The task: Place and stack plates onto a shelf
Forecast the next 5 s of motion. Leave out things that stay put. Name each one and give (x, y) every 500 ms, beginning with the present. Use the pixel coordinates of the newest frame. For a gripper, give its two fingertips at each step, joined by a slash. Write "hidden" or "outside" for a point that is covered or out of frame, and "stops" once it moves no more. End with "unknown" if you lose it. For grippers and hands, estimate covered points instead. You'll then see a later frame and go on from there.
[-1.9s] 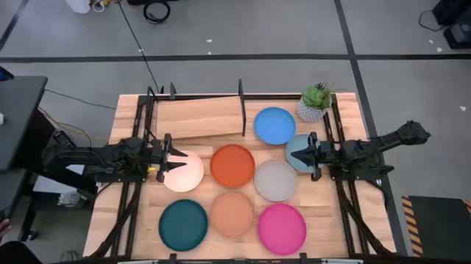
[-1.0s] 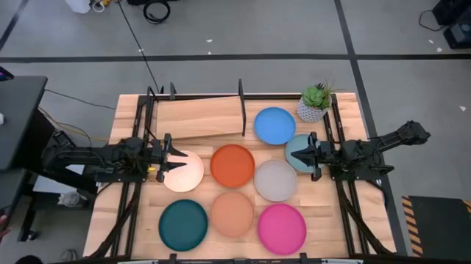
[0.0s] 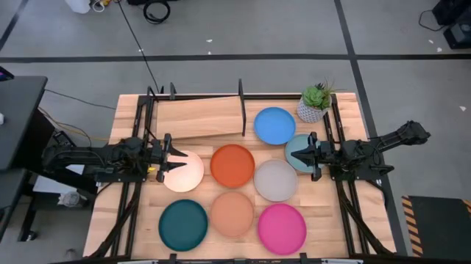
red-orange plate: (233, 166) (233, 166) (233, 166) (233, 166) (233, 166) (233, 166) (233, 166) (233, 166) (233, 166) (228, 165) (223, 164)
robot's right gripper: (291, 154)/(291, 154) (291, 154)/(291, 154) (295, 164)/(295, 164) (300, 163)/(300, 163) (299, 136)/(299, 136) (274, 145)/(274, 145) (248, 170)/(248, 167) (242, 186)/(240, 178) (245, 187)/(243, 182) (245, 185)/(245, 183) (235, 185)/(235, 184)

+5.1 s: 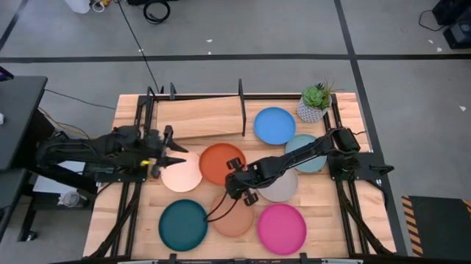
red-orange plate: (222, 164) (215, 144) (215, 125) (219, 116) stops
blue plate: (274, 125) (274, 125) (274, 125) (274, 125) (274, 125) (274, 125) (274, 125) (274, 125) (274, 126) (269, 130) (257, 142)
robot's left gripper: (188, 153)/(185, 161) (182, 144)/(180, 153) (183, 143)/(182, 151) (183, 145)/(182, 153) stops
robot's right gripper: (233, 184)/(233, 184) (224, 164)/(224, 164) (226, 140)/(225, 140) (227, 134)/(227, 132) (224, 148)/(222, 143) (244, 165)/(243, 160) (268, 150)/(268, 145) (275, 145)/(276, 140) (277, 145)/(277, 141) (273, 147)/(273, 146) (257, 170)/(257, 170)

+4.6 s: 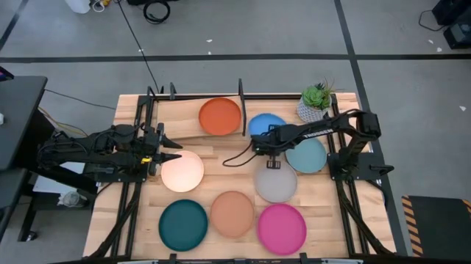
blue plate: (268, 131) (254, 144) (240, 157) (227, 166) (215, 155) (206, 140) (208, 127) (214, 119) (218, 114) stops
robot's left gripper: (183, 148)/(182, 156) (183, 148)/(182, 156) (183, 147)/(182, 155) (183, 147)/(182, 155) (183, 145)/(183, 153) (182, 139)/(182, 147) (181, 139)/(181, 147) (182, 140)/(181, 148) (182, 141)/(181, 149) (182, 145)/(182, 152) (190, 153)/(190, 159)
robot's right gripper: (270, 150)/(270, 149) (256, 172)/(256, 172) (251, 180)/(251, 179) (240, 187)/(240, 186) (228, 175)/(228, 175) (218, 159)/(217, 159) (219, 138)/(219, 138) (224, 133)/(223, 132) (226, 134)/(224, 129) (222, 161)/(221, 155) (226, 181)/(226, 176)

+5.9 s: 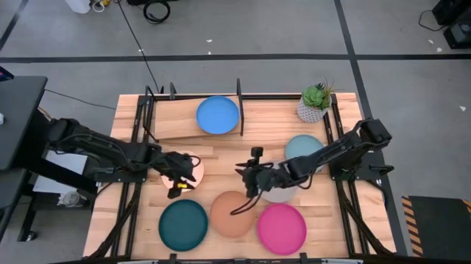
cream plate: (182, 171) (182, 171) (182, 171) (181, 170) (183, 165) (191, 157) (186, 126) (173, 119) stops
robot's left gripper: (196, 182)/(194, 188) (198, 179)/(200, 184) (200, 174)/(204, 179) (196, 175)/(199, 181) (197, 182)/(197, 182) (198, 171)/(199, 172) (189, 148)/(189, 148) (179, 136)/(179, 136) (179, 134)/(179, 134) (183, 128)/(186, 132) (194, 167)/(195, 172)
robot's right gripper: (236, 169)/(236, 165) (244, 166)/(245, 162) (245, 164)/(245, 161) (245, 165)/(245, 161) (245, 165)/(245, 161) (245, 165)/(245, 162) (246, 169)/(247, 166) stops

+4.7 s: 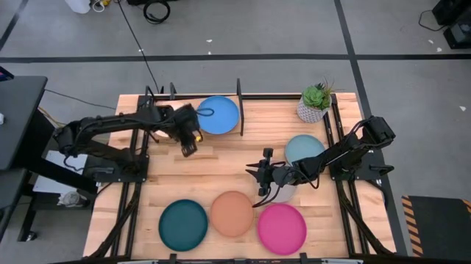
peach plate: (232, 214) (232, 214) (232, 214) (232, 214) (232, 214) (232, 214) (227, 211) (221, 208) (199, 164) (181, 131) (171, 116)
dark teal plate: (183, 225) (183, 225) (183, 225) (183, 225) (183, 225) (183, 225) (177, 226) (169, 227) stops
robot's left gripper: (193, 141)/(195, 146) (192, 178)/(193, 184) (198, 197)/(198, 203) (210, 191)/(212, 196) (215, 193)/(217, 198) (215, 194)/(217, 198) (215, 195)/(217, 199) (216, 184)/(216, 184) (190, 140)/(190, 140) (171, 109)/(171, 109) (164, 97)/(164, 97)

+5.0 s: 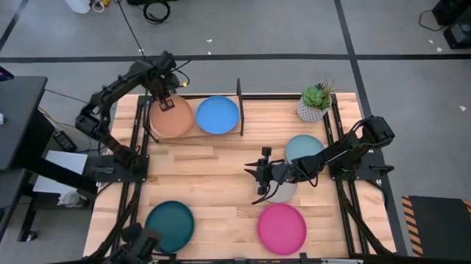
robot's left gripper: (164, 97)/(164, 97) (161, 93)/(163, 97) (184, 114)/(186, 118) (187, 105)/(189, 109) (187, 109)/(189, 114) (208, 127)/(208, 132) (207, 162)/(207, 168) (196, 193)/(195, 198) (183, 198)/(182, 203) (179, 199)/(178, 205) (177, 200)/(175, 206)

